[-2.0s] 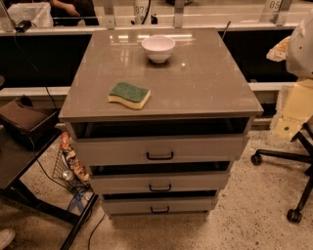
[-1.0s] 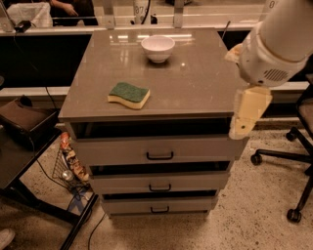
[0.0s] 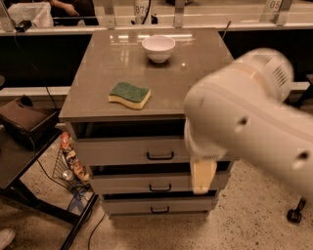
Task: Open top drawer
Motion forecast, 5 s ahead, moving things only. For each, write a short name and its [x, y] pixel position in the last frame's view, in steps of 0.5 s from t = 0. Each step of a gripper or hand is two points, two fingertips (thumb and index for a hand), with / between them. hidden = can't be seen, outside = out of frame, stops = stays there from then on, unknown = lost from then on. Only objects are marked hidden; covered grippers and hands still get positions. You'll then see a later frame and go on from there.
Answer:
gray top drawer: [159, 106] [159, 106] [159, 106] [159, 106] [159, 106] [159, 106] [159, 106] [160, 111] [160, 116] [160, 119] [160, 122]
robot gripper: [201, 192]/[199, 188] [207, 208]/[204, 203] [196, 209]/[193, 204] [182, 210]/[181, 205] [176, 208]/[175, 204] [170, 207]/[169, 203] [165, 204]/[163, 199] [163, 190]/[162, 185] [161, 176]/[160, 170] [161, 180]/[161, 174] [162, 184]/[162, 178]

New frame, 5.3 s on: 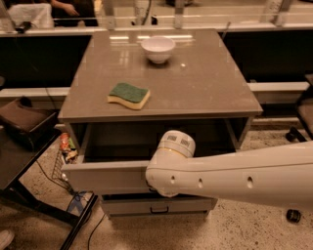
robot gripper: [162, 187]/[162, 181] [163, 187]/[163, 181] [165, 190]/[164, 185] [166, 194]/[166, 187] [170, 196]/[169, 187] [181, 196]/[180, 185] [207, 194]/[205, 183] [207, 191]/[205, 180] [206, 172]/[204, 163] [203, 157]/[200, 150] [203, 153]/[199, 149]

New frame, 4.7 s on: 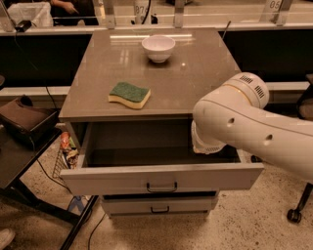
gray top drawer: [160, 128] [160, 128] [160, 129] [161, 137] [161, 145] [162, 151] [162, 162] [162, 164] [163, 170] [163, 173] [163, 182]
robot gripper: [202, 151]/[198, 145] [203, 156]/[198, 152] [202, 166]/[197, 163] [207, 174]/[202, 171] [215, 182]/[208, 179] [216, 193]/[209, 191] [216, 199]/[210, 197] [221, 213]/[215, 210] [223, 216]/[216, 213] [224, 219]/[217, 216] [226, 233]/[220, 230]
human hand on the left: [76, 10]/[79, 13] [75, 8]/[78, 11] [75, 5]/[79, 9] [78, 5]/[82, 8] [80, 9]/[83, 13] [86, 3]/[88, 6] [96, 1]/[98, 5] outside outside [99, 2]/[102, 5] [99, 2]/[101, 5]

